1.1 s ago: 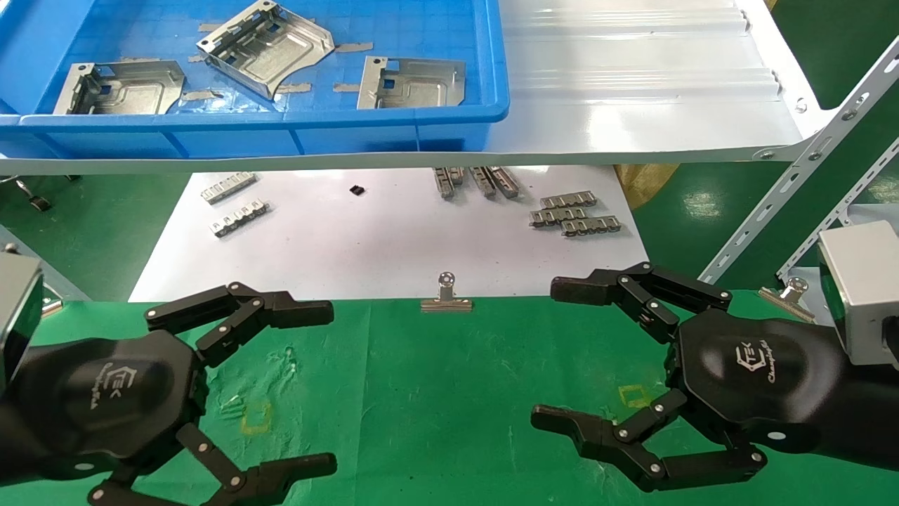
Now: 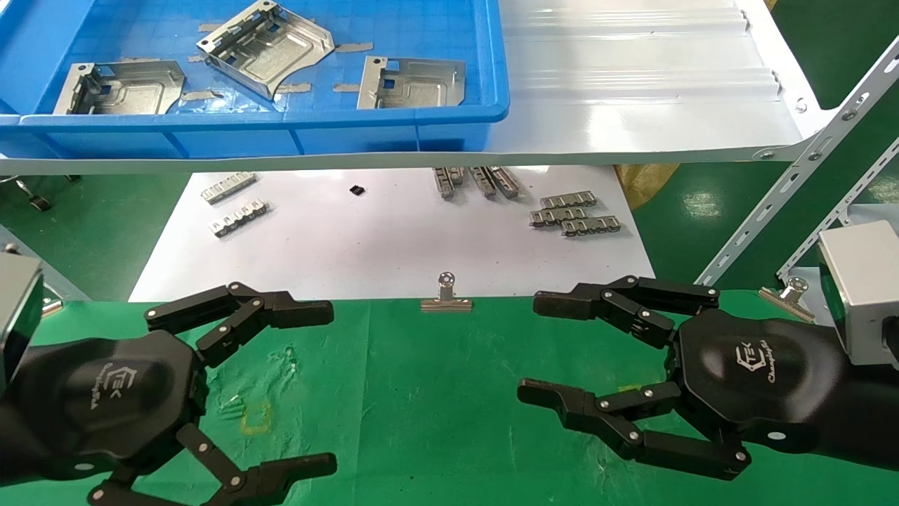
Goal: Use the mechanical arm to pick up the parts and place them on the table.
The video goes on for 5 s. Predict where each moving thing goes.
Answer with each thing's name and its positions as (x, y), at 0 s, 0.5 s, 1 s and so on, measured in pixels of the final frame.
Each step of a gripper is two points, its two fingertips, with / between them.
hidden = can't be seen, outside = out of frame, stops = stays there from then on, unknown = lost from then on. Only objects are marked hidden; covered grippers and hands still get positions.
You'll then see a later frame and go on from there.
stamped metal bracket: (265, 49) (265, 49) (265, 49) (269, 54) (279, 70) (289, 95) (298, 119) (273, 261) (235, 405) stops
robot's left gripper: (340, 386)/(330, 272) (358, 47)/outside outside (282, 33)/outside (253, 30)/(225, 9) outside outside (283, 228)/(282, 216) (257, 354)/(259, 344) (261, 367)/(263, 355) (268, 352)/(265, 321)
robot's right gripper: (529, 390)/(537, 299) (521, 360)/(525, 322) (521, 345)/(522, 336) (521, 343)/(521, 337) (521, 343)/(521, 337) (521, 347)/(522, 333) (523, 368)/(528, 315) (533, 399)/(542, 294) (542, 414)/(551, 286) stops

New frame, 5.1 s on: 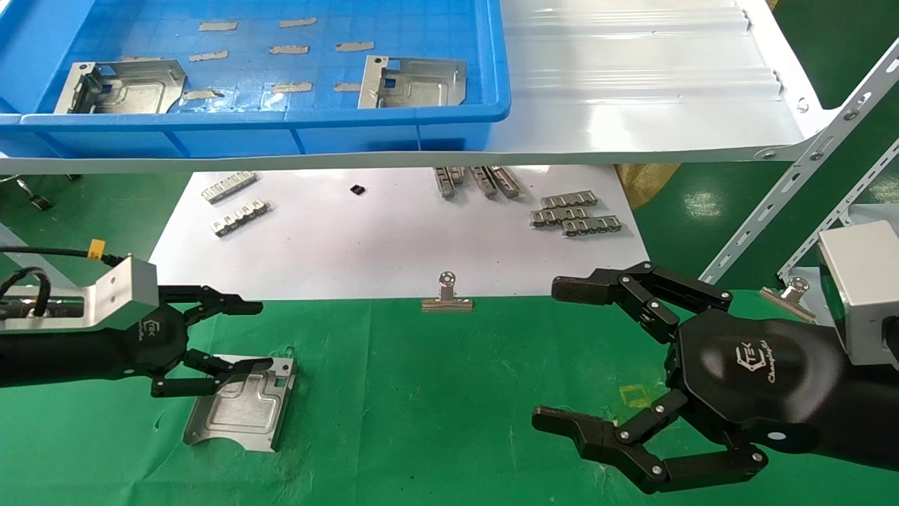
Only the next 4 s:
robot's left gripper: (267, 349)/(262, 314) (276, 356)/(267, 300) (302, 355)/(290, 287) (320, 361)/(308, 283) (329, 394)/(320, 295) (332, 453)/(330, 324) stops

